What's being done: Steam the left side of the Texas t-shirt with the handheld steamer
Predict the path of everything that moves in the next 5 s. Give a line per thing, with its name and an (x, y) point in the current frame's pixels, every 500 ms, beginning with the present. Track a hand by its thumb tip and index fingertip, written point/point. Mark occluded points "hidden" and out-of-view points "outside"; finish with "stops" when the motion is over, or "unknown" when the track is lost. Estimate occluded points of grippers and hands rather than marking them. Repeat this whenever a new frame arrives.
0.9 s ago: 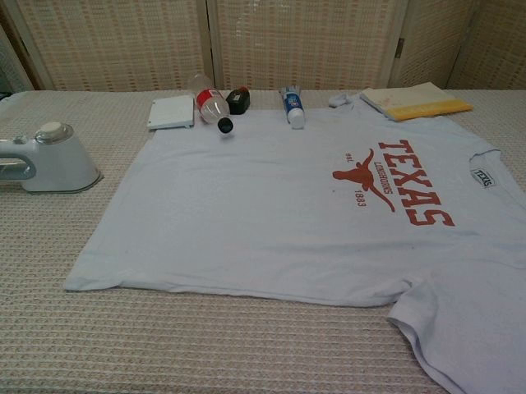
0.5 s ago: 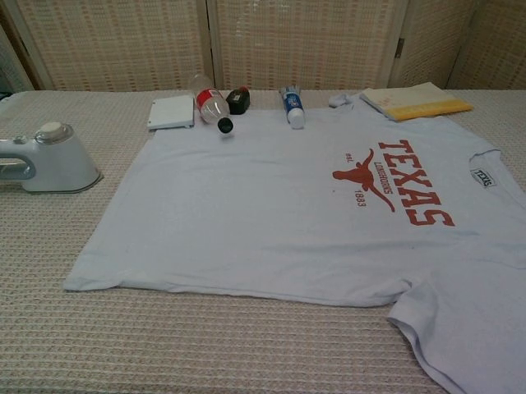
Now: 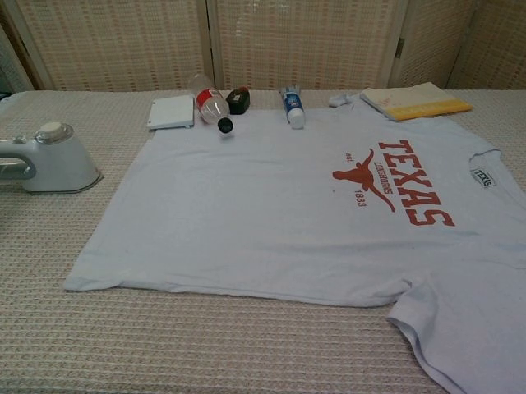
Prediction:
white handheld steamer: (47, 160) (47, 160) (47, 160) (47, 160) (46, 159) (50, 142) (87, 132) (152, 159) (182, 192) (145, 181) (113, 138)
left robot hand: outside (0, 144)/(20, 90) (16, 168)/(33, 127) (23, 168)/(24, 135) (23, 166)/(22, 139) (28, 151)/(28, 126) (66, 141)/(72, 110) (130, 162)/(142, 128) (160, 189)/(175, 157) (123, 182)/(136, 154) (93, 145)/(98, 116)
right robot hand: outside outside outside outside outside outside (524, 264)/(465, 229) (524, 287)/(456, 247) (524, 304)/(450, 260) (524, 302)/(451, 259) (524, 292)/(455, 259)

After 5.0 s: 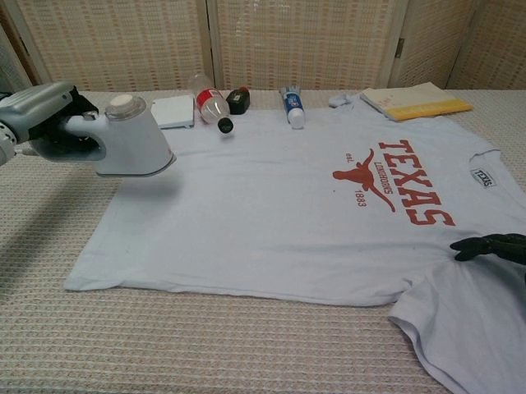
white handheld steamer: (113, 138) (173, 209) (146, 225) (55, 222) (136, 175) (193, 189) (161, 158) (107, 130) (66, 141) (47, 164) (46, 164)
left robot hand: (93, 145)/(98, 116) (148, 205)/(164, 172) (118, 225)/(134, 192) (23, 222)/(43, 188) (110, 176)/(124, 142) (171, 185)/(186, 154) (141, 158)/(149, 131) (89, 136)/(91, 108) (46, 147)/(46, 118) (23, 170)/(26, 126) (23, 172)/(29, 109)
right robot hand: (524, 292)/(455, 259) (524, 295)/(464, 257) (524, 296)/(462, 257) (524, 295)/(459, 257) (524, 291)/(468, 254) (524, 293)/(469, 255) (524, 293)/(469, 255) (524, 282)/(475, 244) (524, 272)/(480, 234) (524, 260)/(487, 221) (524, 250)/(495, 213)

